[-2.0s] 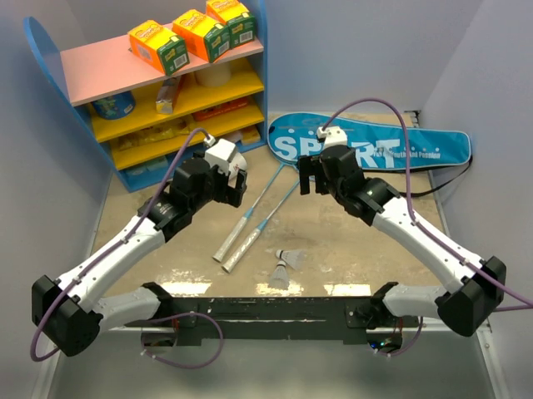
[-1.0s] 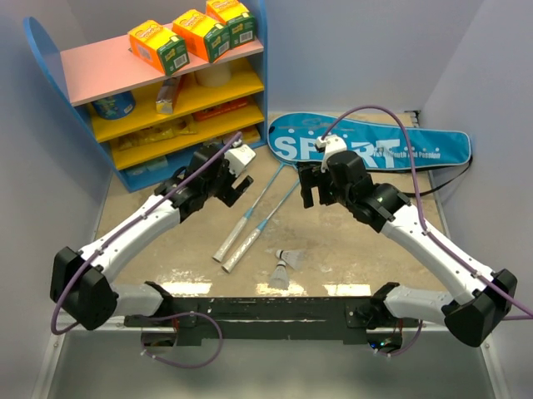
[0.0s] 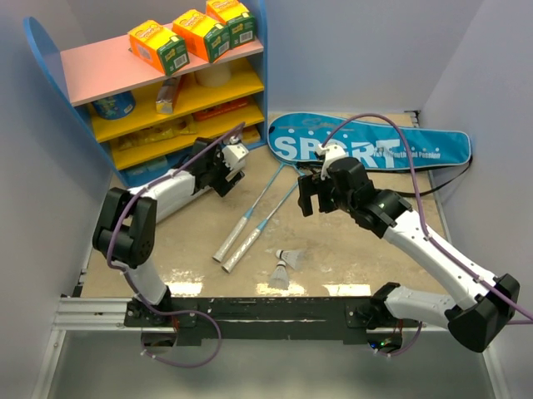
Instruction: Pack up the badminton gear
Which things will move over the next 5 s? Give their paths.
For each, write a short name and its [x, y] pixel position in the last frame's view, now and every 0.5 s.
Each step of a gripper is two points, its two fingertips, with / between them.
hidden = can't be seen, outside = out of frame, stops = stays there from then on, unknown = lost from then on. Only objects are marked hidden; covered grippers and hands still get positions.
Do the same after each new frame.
white shuttlecock tube: [193, 188] [196, 186] [201, 189] [207, 194] [218, 201] [219, 227] [221, 253] stops
clear plastic tube lid: [242, 161] [246, 162] [252, 169] [258, 171] [272, 170] [277, 197] [281, 225] [281, 228] [281, 228] [283, 230] [316, 204]
robot's left gripper: [212, 167]/[230, 186] [215, 164]/[231, 183] [226, 170]/[237, 185] [234, 176]/[245, 191] [249, 183]/[258, 203] [253, 222]/[259, 243] [258, 233]/[263, 254] stops
robot's right gripper: [300, 201]/[328, 192] [298, 206]/[325, 197] [297, 207]/[324, 198] [297, 208]/[324, 199] [302, 206]/[322, 195] [299, 228]/[314, 215] [288, 230]/[296, 222] [280, 231]/[285, 225] [275, 231]/[276, 230] [277, 233]/[277, 233] [311, 194]/[311, 194]

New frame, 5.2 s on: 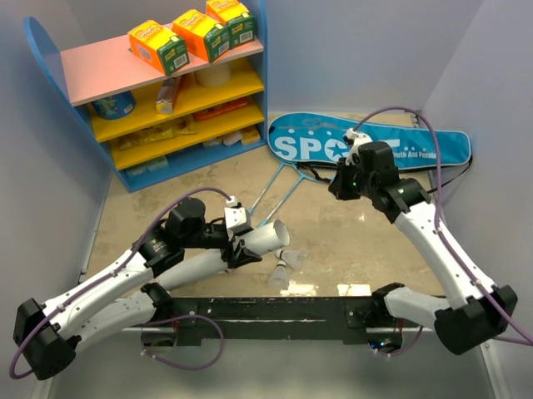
clear plastic tube lid: [332, 190] [357, 213] [366, 224] hidden hidden [366, 224] stops
white shuttlecock: [291, 258] [291, 258] [291, 258] [291, 258] [291, 258] [291, 258] [290, 257] [296, 236] [306, 202] [304, 216] [299, 229]
robot's right gripper: [331, 188]/[331, 188] [355, 214]/[364, 217] [342, 200]/[359, 205] [310, 237]/[324, 243] [298, 247]/[311, 254] [290, 249]/[303, 256] [287, 251]/[293, 254] [292, 240]/[292, 240] [310, 191]/[310, 191] [310, 213]/[310, 213] [302, 231]/[302, 231]

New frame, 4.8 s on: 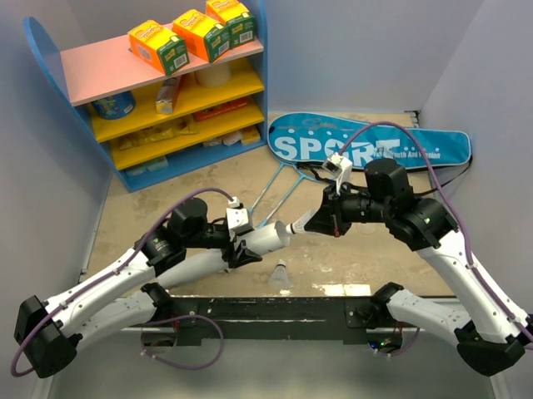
white shuttlecock tube: [221, 257] [221, 257] [220, 258] [219, 259] [218, 260] [220, 259] [217, 253] [214, 249] stops
white shuttlecock: [302, 225] [292, 234] [282, 235] hidden hidden hidden hidden hidden hidden hidden hidden
robot's left gripper: [258, 235]/[262, 257] [259, 235]/[262, 258] [259, 236]/[261, 259] [259, 238]/[261, 261] [254, 245]/[256, 267] [259, 238]/[261, 262] [254, 228]/[260, 250] [245, 217]/[255, 238] stops
robot's right gripper: [305, 226]/[305, 226] [291, 234]/[291, 234] [281, 235]/[281, 235] [264, 248]/[264, 248] [264, 251]/[273, 245] [283, 240]/[297, 231] [297, 258]/[313, 258] [283, 273]/[296, 274] [279, 281]/[279, 281] [280, 287]/[280, 287] [284, 284]/[284, 284]

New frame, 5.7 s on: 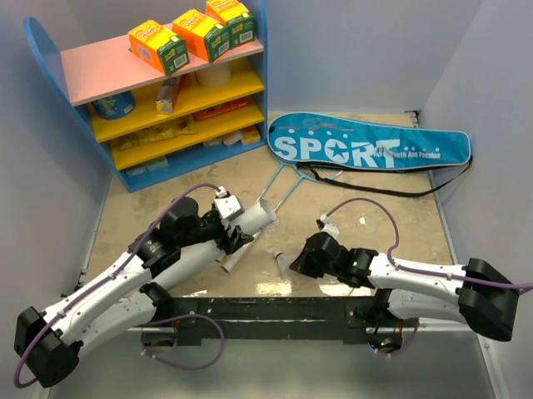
white shuttlecock tube: [213, 248] [213, 248] [213, 248] [213, 248] [213, 248] [213, 248] [215, 250] [219, 255] [222, 261] stops
white shuttlecock: [285, 264] [286, 259] [286, 258] [286, 258] [286, 258] [290, 255] [301, 239] [308, 221] [302, 227] [290, 238] [281, 246]
robot's left gripper: [243, 217]/[253, 237] [243, 217]/[253, 236] [243, 217]/[253, 237] [243, 217]/[253, 237] [244, 217]/[254, 237] [244, 217]/[254, 237] [246, 220]/[255, 240] [258, 236]/[260, 258] [261, 243]/[261, 266] stops
robot's right gripper: [291, 267]/[291, 267] [291, 253]/[291, 253] [304, 253]/[312, 255] [292, 250]/[304, 253] [288, 249]/[298, 252] [286, 254]/[286, 254] [296, 230]/[296, 230] [313, 213]/[313, 213] [303, 226]/[303, 226] [292, 239]/[292, 239] [273, 245]/[273, 245]

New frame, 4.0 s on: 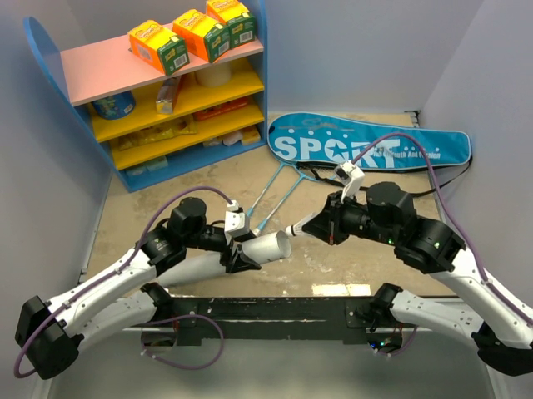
white shuttlecock: [302, 227] [290, 238] [281, 246] hidden hidden hidden hidden hidden hidden hidden hidden
robot's right gripper: [303, 226]/[303, 226] [292, 239]/[292, 239] [273, 246]/[273, 246] [259, 256]/[261, 255] [277, 251]/[290, 244] [303, 226]/[327, 226] [345, 209]/[361, 215] [354, 216]/[369, 222] [354, 221]/[363, 224] [356, 219]/[357, 220] [355, 219]/[355, 219]

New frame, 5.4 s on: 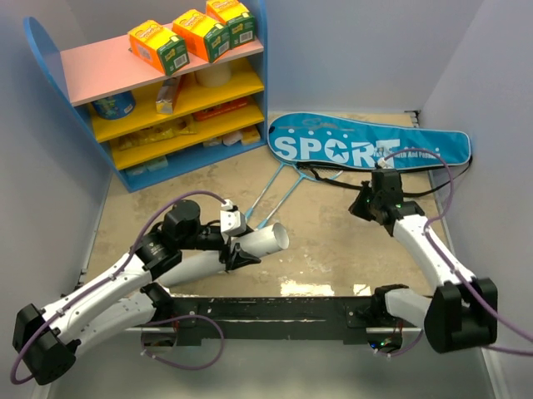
white shuttlecock tube: [220, 258] [221, 259] [222, 260] [222, 260] [221, 260] [221, 260] [221, 260] [221, 263] [221, 262] [221, 260] [213, 238]
clear plastic tube lid: [356, 214] [334, 209] [309, 221] [285, 240] [283, 241] [283, 242] [282, 243] [281, 246] [282, 244] [283, 241] [265, 195]
robot's left gripper: [258, 236]/[261, 259] [260, 238]/[262, 261] [260, 240]/[262, 262] [261, 241]/[262, 263] [261, 241]/[261, 264] [261, 241]/[261, 264] [261, 242]/[261, 265] [258, 246]/[259, 268] [258, 246]/[259, 268] [259, 242]/[260, 264] [242, 210]/[254, 228]
robot's right gripper: [350, 209]/[350, 209] [332, 200]/[333, 200] [302, 223]/[302, 223] [288, 238]/[288, 238] [280, 247]/[280, 247] [279, 247]/[279, 247] [275, 246]/[275, 246] [270, 252]/[274, 246] [273, 248]/[279, 243] [280, 252]/[287, 247] [316, 204]/[332, 205]

